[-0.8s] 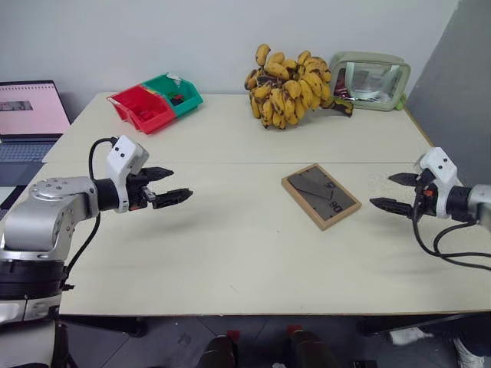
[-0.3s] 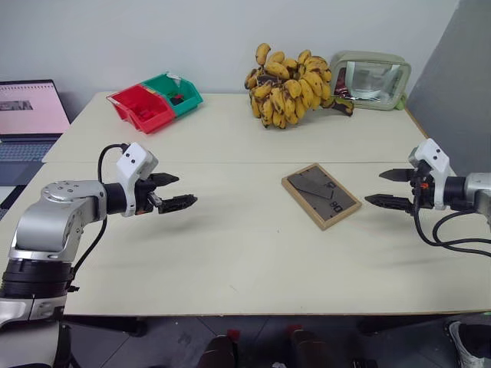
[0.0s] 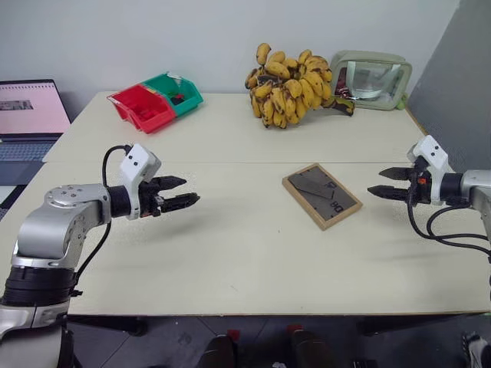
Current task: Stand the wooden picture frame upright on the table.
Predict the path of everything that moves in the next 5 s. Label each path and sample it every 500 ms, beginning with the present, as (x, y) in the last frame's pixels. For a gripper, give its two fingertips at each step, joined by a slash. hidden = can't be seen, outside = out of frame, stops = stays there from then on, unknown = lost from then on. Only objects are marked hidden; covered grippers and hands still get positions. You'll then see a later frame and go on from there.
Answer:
wooden picture frame: (321, 196) (319, 196) (317, 196) (294, 204) (273, 213) (251, 222) (244, 225) (238, 226) (234, 228) (231, 233) (227, 237)
left gripper: (200, 197)/(187, 181) (205, 206)/(191, 190) (209, 214)/(195, 198) (203, 220)/(188, 203) (196, 223)/(182, 205) (189, 226)/(175, 207) (192, 228)/(179, 217) (197, 231)/(187, 231) (213, 239)/(203, 247) (229, 244)/(219, 250) (234, 251)/(226, 254)
right gripper: (367, 189)/(378, 173) (350, 189)/(359, 178) (334, 189)/(339, 183) (314, 193)/(317, 188) (302, 200)/(305, 196) (289, 207)/(292, 205) (279, 207)/(282, 204) (274, 207)/(277, 205) (268, 212)/(271, 209) (258, 219)/(261, 216) (253, 223)/(256, 220)

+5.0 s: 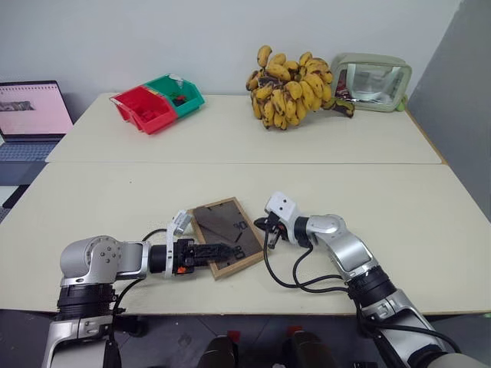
wooden picture frame: (227, 237) (230, 220) (233, 189) (235, 178) (237, 187) (242, 201) (254, 201) (259, 208) (263, 211) (267, 197) (257, 188)
left gripper: (234, 251)/(226, 254) (234, 241)/(227, 244) (232, 217)/(226, 218) (231, 206)/(225, 207) (232, 215)/(226, 216) (235, 230)/(229, 230) (247, 232)/(239, 232) (250, 238)/(242, 238) (247, 233)/(238, 234) (229, 202)/(224, 207) (227, 206)/(212, 203)
right gripper: (253, 223)/(256, 220) (278, 204)/(281, 202) (258, 174)/(263, 157) (225, 186)/(239, 153) (259, 205)/(264, 169) (296, 195)/(297, 159) (276, 187)/(275, 155) (269, 188)/(267, 169) (271, 186)/(269, 177) (277, 181)/(276, 173) (263, 195)/(265, 184)

